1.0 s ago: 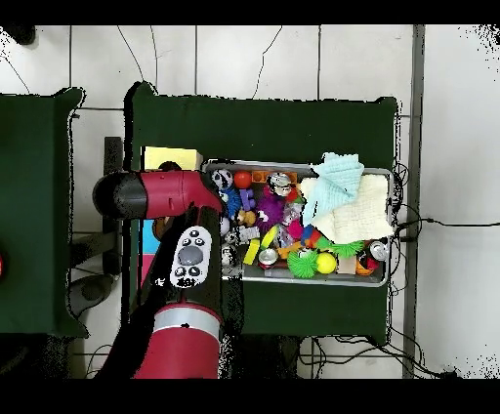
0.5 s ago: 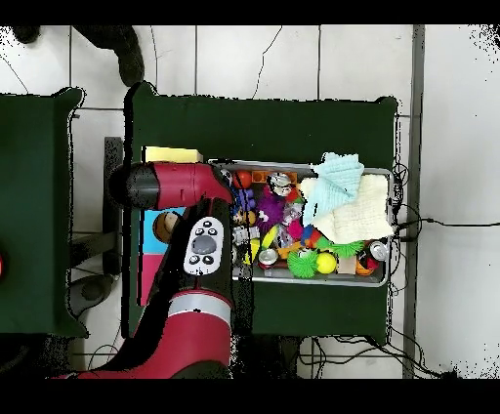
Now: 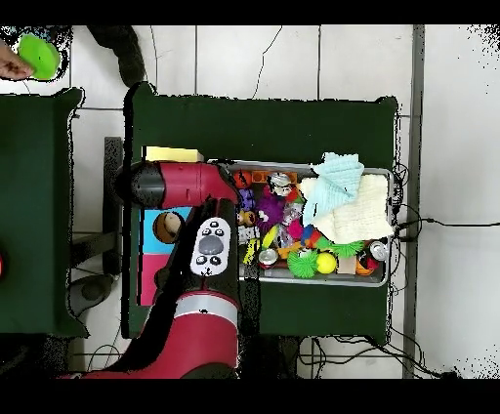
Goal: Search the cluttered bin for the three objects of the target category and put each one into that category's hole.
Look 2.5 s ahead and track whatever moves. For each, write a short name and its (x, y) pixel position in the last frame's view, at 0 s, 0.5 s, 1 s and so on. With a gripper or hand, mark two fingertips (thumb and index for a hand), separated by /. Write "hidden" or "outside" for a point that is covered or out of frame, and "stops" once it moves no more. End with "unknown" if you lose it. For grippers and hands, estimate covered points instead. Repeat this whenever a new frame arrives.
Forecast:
green plastic cup: (38, 57) (19, 118) (7, 180) (0, 219) (0, 222) (0, 223)
blue translucent cup: (23, 31) hidden hidden (25, 99) (11, 179) (17, 180)
robot gripper: (173, 182)/(189, 182) (167, 184)/(182, 184) (161, 184)/(177, 184) (166, 183)/(183, 183) (195, 186)/(212, 186) (220, 194)/(237, 194)
human hand on the left: (23, 62)/(33, 71) (9, 103)/(25, 105) (13, 80)/(25, 85) (13, 79)/(22, 86) (3, 123)/(17, 127) outside

